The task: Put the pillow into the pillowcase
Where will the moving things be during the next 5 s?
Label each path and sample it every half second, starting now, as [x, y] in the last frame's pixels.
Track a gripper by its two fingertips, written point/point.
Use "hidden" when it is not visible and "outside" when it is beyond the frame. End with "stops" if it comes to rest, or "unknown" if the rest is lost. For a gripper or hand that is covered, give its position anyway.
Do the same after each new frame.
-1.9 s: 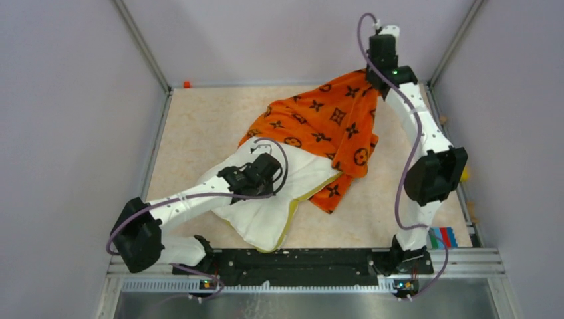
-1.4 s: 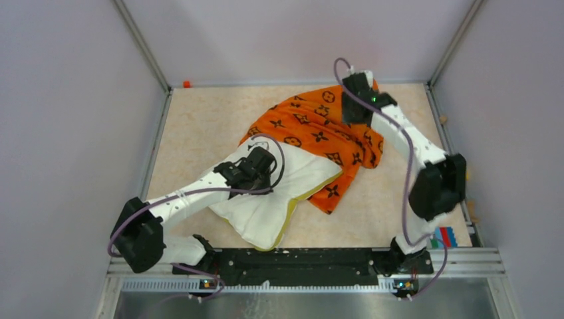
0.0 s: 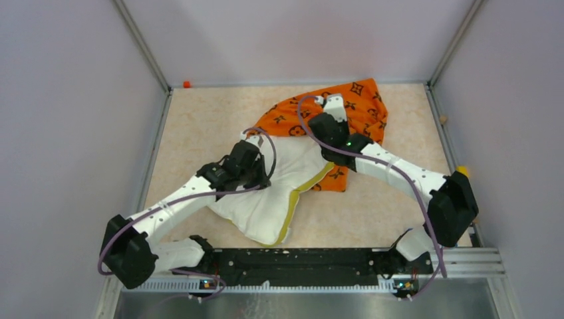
white pillow with yellow band: [269, 182] [277, 178] [287, 183] [271, 175] [259, 177] [254, 182] [255, 182] [261, 180] [271, 172] [277, 169] [268, 185]
orange patterned pillowcase: [330, 128] [335, 128] [330, 126] [336, 128] [334, 131] [330, 134] [331, 133] [327, 131] [330, 130] [337, 130] [330, 139]
robot's left gripper: [269, 183]/[269, 183] [281, 163]/[281, 163] [293, 175]/[293, 175] [295, 163]/[295, 163] [266, 161]/[266, 161] [257, 178]/[257, 178] [263, 182]/[263, 182] [268, 174]/[268, 174] [278, 158]/[278, 158] [286, 161]/[286, 161] [273, 185]/[285, 181]
robot's right gripper: [342, 132]/[342, 132] [347, 153]/[347, 153] [326, 140]/[326, 140] [332, 136]/[332, 136] [299, 158]/[315, 154] [310, 146]/[327, 140] [289, 150]/[289, 150] [330, 175]/[351, 175] [317, 175]/[317, 175] [305, 182]/[309, 181] [290, 150]/[311, 144]

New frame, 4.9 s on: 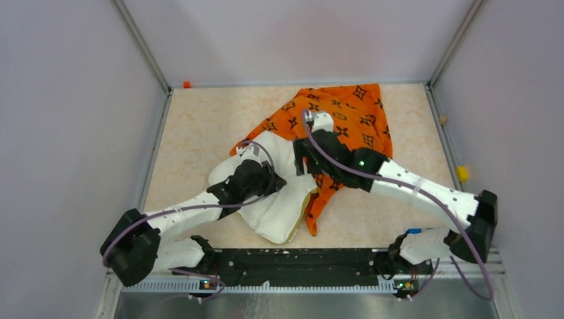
white pillow with yellow band: [268, 185] [271, 185] [271, 185] [273, 185] [275, 175] [274, 173] [276, 172] [279, 165] [282, 158] [286, 156] [299, 149]
orange patterned pillowcase: [330, 139] [330, 139] [330, 139] [329, 138] [332, 136] [334, 136] [334, 135] [338, 130] [339, 130] [342, 129] [352, 122]
robot's left gripper: [279, 184]/[285, 182] [238, 173]/[258, 163] [244, 176]/[244, 176] [251, 172]/[251, 172] [252, 152]/[252, 152] [239, 152]/[260, 144] [248, 190]/[261, 184] [263, 168]/[263, 168] [263, 162]/[263, 162] [262, 160]/[262, 160] [289, 160]/[289, 160]
robot's right gripper: [297, 161]/[318, 156] [277, 129]/[295, 121] [275, 132]/[286, 126] [252, 124]/[252, 124] [264, 141]/[282, 134] [302, 167]/[320, 159] [313, 161]/[315, 160] [291, 173]/[302, 168] [315, 188]/[337, 188] [314, 188]/[324, 191] [309, 141]/[309, 141]

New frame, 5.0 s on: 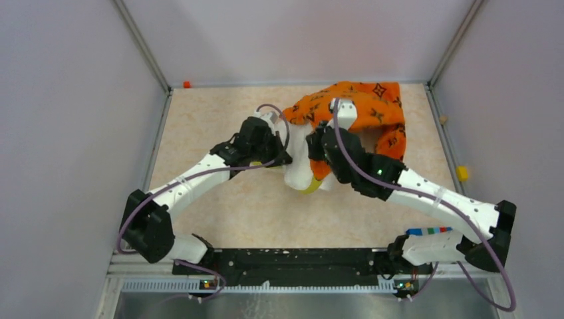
white pillow with yellow band: [299, 149] [289, 183] [284, 199] [286, 197] [288, 186] [290, 170] [286, 163] [283, 159] [281, 156] [298, 148] [270, 141]
orange patterned pillowcase: [352, 122] [330, 138] [317, 147] [315, 147] [314, 143] [319, 138] [323, 134] [323, 132] [325, 128] [333, 118] [319, 112]
robot's left gripper: [292, 161]/[292, 161] [251, 155]/[269, 147] [232, 191]/[253, 180] [239, 211]/[256, 198] [252, 187]/[252, 187] [250, 163]/[250, 163] [234, 156]/[252, 145] [246, 192]/[264, 183] [277, 191]/[277, 191] [291, 176]/[291, 176] [259, 144]/[274, 135]
robot's right gripper: [308, 137]/[308, 137] [258, 114]/[259, 114] [244, 122]/[264, 115] [274, 174]/[290, 159] [270, 151]/[270, 151] [272, 183]/[285, 175] [290, 177]/[310, 165] [303, 184]/[312, 178] [276, 178]/[276, 178] [273, 151]/[274, 151] [236, 80]/[236, 80]

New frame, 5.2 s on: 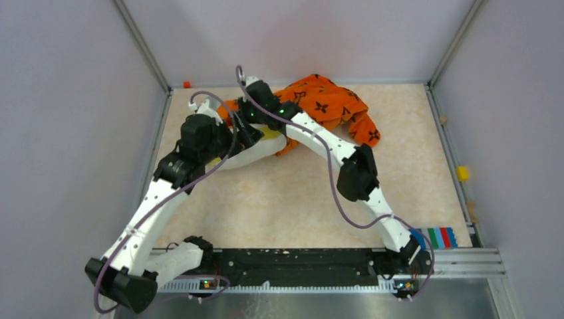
white pillow with yellow band: [256, 139] [247, 137] [248, 137] [249, 137] [265, 149] [284, 159] [290, 161] [285, 184] [286, 184] [287, 184] [284, 179]
orange patterned pillowcase: [312, 110] [304, 119] [300, 116] [300, 117] [317, 124] [336, 130] [335, 129] [329, 141] [339, 139] stops
robot's left gripper: [243, 143]/[262, 133] [246, 149]/[246, 149] [250, 149]/[250, 149] [251, 150]/[251, 150] [253, 152]/[253, 152] [259, 167]/[268, 166] [242, 122]/[261, 111] [232, 162]/[251, 152] [249, 195]/[259, 186] [257, 185]/[257, 185] [256, 185]/[256, 185]
robot's right gripper: [235, 124]/[235, 124] [232, 119]/[249, 115] [301, 130]/[322, 133] [319, 137]/[331, 150] [323, 135]/[324, 136] [348, 103]/[349, 104] [300, 94]/[317, 97] [292, 100]/[312, 98] [273, 142]/[288, 130] [271, 142]/[285, 130] [275, 130]/[275, 130]

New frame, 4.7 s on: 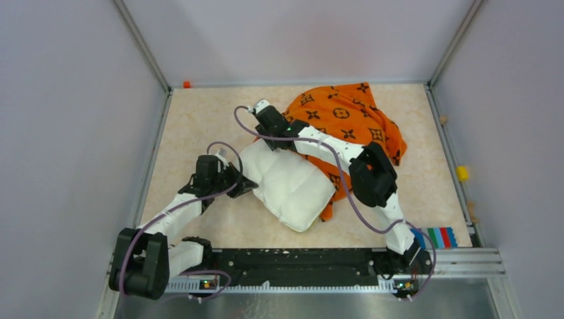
white pillow with yellow band: [287, 183] [282, 175] [279, 166] [279, 158] [278, 153] [277, 151] [277, 155] [276, 157] [276, 157] [274, 155] [272, 162]
robot's left gripper: [257, 185]/[257, 185] [261, 178]/[261, 178] [253, 154]/[253, 154] [244, 152]/[259, 140] [262, 185]/[276, 176] [276, 156]/[276, 156] [275, 170]/[275, 170] [270, 172]/[272, 170] [237, 152]/[250, 140] [235, 166]/[242, 150] [240, 174]/[249, 160]
robot's right gripper: [274, 140]/[283, 134] [258, 137]/[259, 137] [264, 153]/[282, 144] [302, 171]/[323, 163] [306, 162]/[315, 159] [280, 149]/[280, 149] [273, 135]/[293, 127] [278, 143]/[279, 143] [283, 130]/[283, 130] [289, 102]/[289, 102] [270, 144]/[270, 144]

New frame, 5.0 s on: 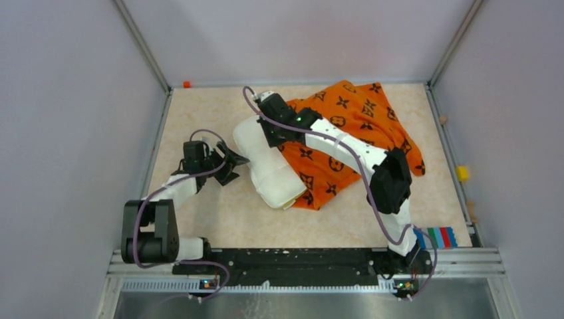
white pillow with yellow band: [271, 162] [267, 150] [285, 137] [287, 143] [304, 122] [321, 71] [322, 64] [330, 61] [333, 55] [357, 57] [359, 51]
orange patterned pillowcase: [347, 140] [338, 136] [354, 127] [359, 131] [366, 130] [333, 122] [314, 114] [330, 107] [355, 108] [307, 98] [320, 106]
robot's left gripper: [239, 174]/[248, 160] [223, 170]/[230, 157] [246, 180]/[250, 165] [283, 164]/[285, 153] [294, 128]/[294, 128] [288, 32]/[288, 32] outside outside outside outside outside
robot's right gripper: [269, 141]/[269, 141] [303, 81]/[303, 81] [321, 64]/[321, 65] [328, 58]/[328, 58] [350, 51]/[350, 51] [368, 32]/[368, 32] [361, 36]/[362, 36] outside [384, 15]/[384, 16] [376, 19]/[376, 19] [391, 3]/[391, 3]

